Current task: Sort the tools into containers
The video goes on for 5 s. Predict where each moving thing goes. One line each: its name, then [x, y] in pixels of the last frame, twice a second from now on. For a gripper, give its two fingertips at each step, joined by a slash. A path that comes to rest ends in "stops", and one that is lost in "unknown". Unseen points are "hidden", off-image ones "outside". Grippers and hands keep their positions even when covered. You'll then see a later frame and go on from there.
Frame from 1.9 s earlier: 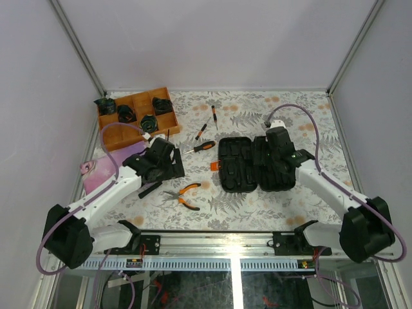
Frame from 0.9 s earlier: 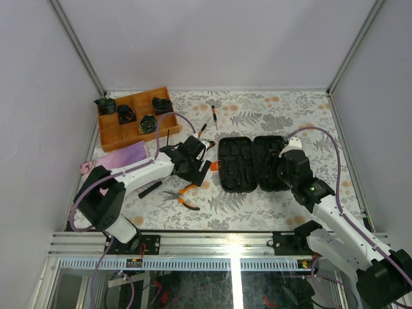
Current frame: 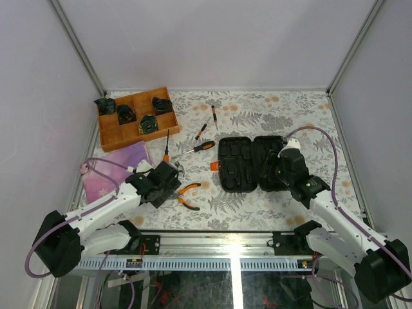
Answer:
orange-handled pliers: [185, 196] [185, 196] [185, 196] [182, 201] [185, 201] [187, 200] [187, 200] [187, 200] [188, 199] [190, 194] [193, 188]
robot's left gripper: [164, 199]/[177, 186] [167, 202]/[176, 186] [169, 202]/[174, 192] [167, 197]/[169, 194] [175, 189]/[178, 188] [177, 181]/[186, 178] [166, 167]/[177, 162] [148, 163]/[161, 158] [139, 164]/[153, 158] [137, 165]/[151, 158] [136, 163]/[150, 156]
robot's right gripper: [257, 167]/[268, 169] [257, 168]/[268, 170] [257, 168]/[268, 170] [257, 169]/[268, 171] [250, 169]/[262, 168] [216, 189]/[226, 186] [191, 194]/[201, 190] [186, 201]/[194, 197] [191, 201]/[197, 197] [195, 198]/[195, 198] [198, 194]/[198, 194]

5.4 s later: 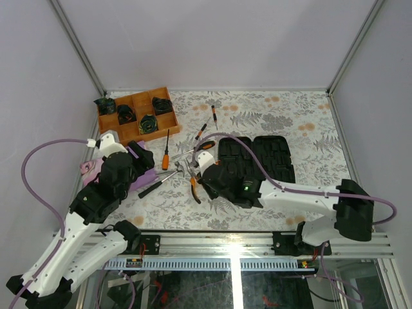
orange-handled pliers: [196, 183] [233, 160] [253, 154] [255, 158] [254, 162] [253, 166] [250, 167] [248, 165] [229, 174] [215, 181] [213, 183]
open black tool case: [256, 164] [256, 164] [256, 164] [255, 169] [254, 177] [252, 186] [244, 185] [238, 181] stops
robot's left gripper: [136, 160]/[151, 152] [158, 159]/[173, 154] [196, 169]/[210, 168] [213, 176]/[223, 176] [219, 180]/[221, 179] [214, 197]/[215, 197] [200, 202]/[201, 201] [197, 203]/[207, 199] [180, 182]/[191, 176] [185, 188]/[195, 183] [185, 188]/[196, 184]
robot's right gripper: [205, 184]/[205, 184] [241, 158]/[241, 158] [259, 164]/[259, 164] [260, 168]/[260, 168] [261, 169]/[261, 169] [258, 173]/[258, 173] [256, 174]/[256, 174] [252, 173]/[253, 173] [227, 183]/[227, 183] [220, 187]/[221, 187] [219, 189]/[219, 189]

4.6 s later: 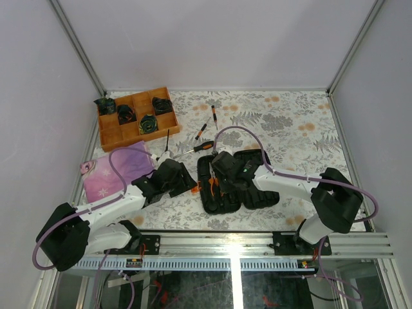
robot's left gripper: [185, 188]/[195, 183] [184, 188]/[195, 183] [179, 183]/[196, 176] [176, 183]/[195, 175] [179, 181]/[197, 174] [188, 187]/[200, 183] [200, 196]/[208, 195] [204, 197]/[208, 196] [206, 198]/[211, 196] [193, 182]/[204, 179] [186, 171]/[195, 168]
robot's right gripper: [221, 188]/[221, 188] [219, 189]/[219, 189] [217, 186]/[217, 186] [218, 185]/[218, 185] [215, 184]/[219, 183] [215, 179]/[220, 178] [217, 185]/[218, 185] [214, 186]/[215, 186] [219, 178]/[222, 177] stops

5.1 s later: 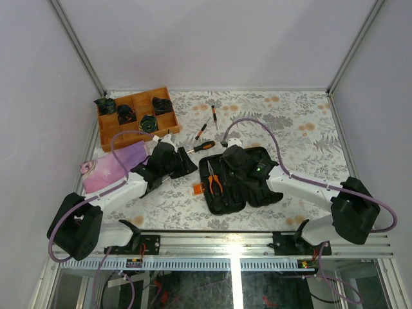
robot's left gripper: [188, 170]/[196, 167] [190, 165]/[197, 163] [194, 166]/[200, 164] [198, 167]/[201, 166] [200, 171]/[202, 170] [199, 172]/[201, 171] [199, 174]/[201, 173] stops
robot's right gripper: [221, 178]/[225, 177] [223, 180]/[229, 178] [222, 184]/[228, 182] [221, 186]/[226, 185] [213, 183]/[218, 182] [211, 183]/[214, 182] [208, 183]/[211, 183] [208, 182]/[211, 181] [211, 174]/[214, 173] [209, 175]/[211, 174] [210, 175]/[210, 175]

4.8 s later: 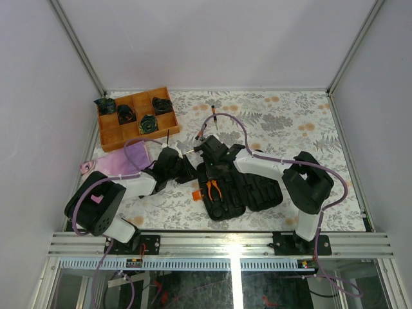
robot's right gripper: [210, 175]/[210, 174] [209, 177]/[209, 177] [213, 179]/[213, 179] [213, 190]/[214, 189] [209, 192]/[211, 192] [208, 194]/[209, 194] [208, 194]/[208, 194] [213, 184]/[214, 184] [218, 188]/[220, 188] [222, 185]/[223, 185] [221, 184]/[223, 184]

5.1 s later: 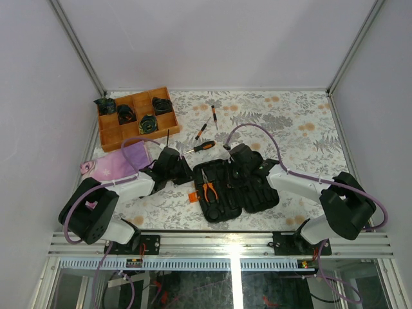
robot's right gripper: [222, 184]/[223, 184] [223, 185]/[224, 185] [221, 185]/[222, 185] [221, 187]/[223, 187] [215, 191]/[218, 190] [213, 193]/[216, 192] [211, 193]/[211, 193] [210, 193]/[211, 193] [213, 189]/[215, 188] [209, 193]/[211, 193] [210, 194]/[211, 194]

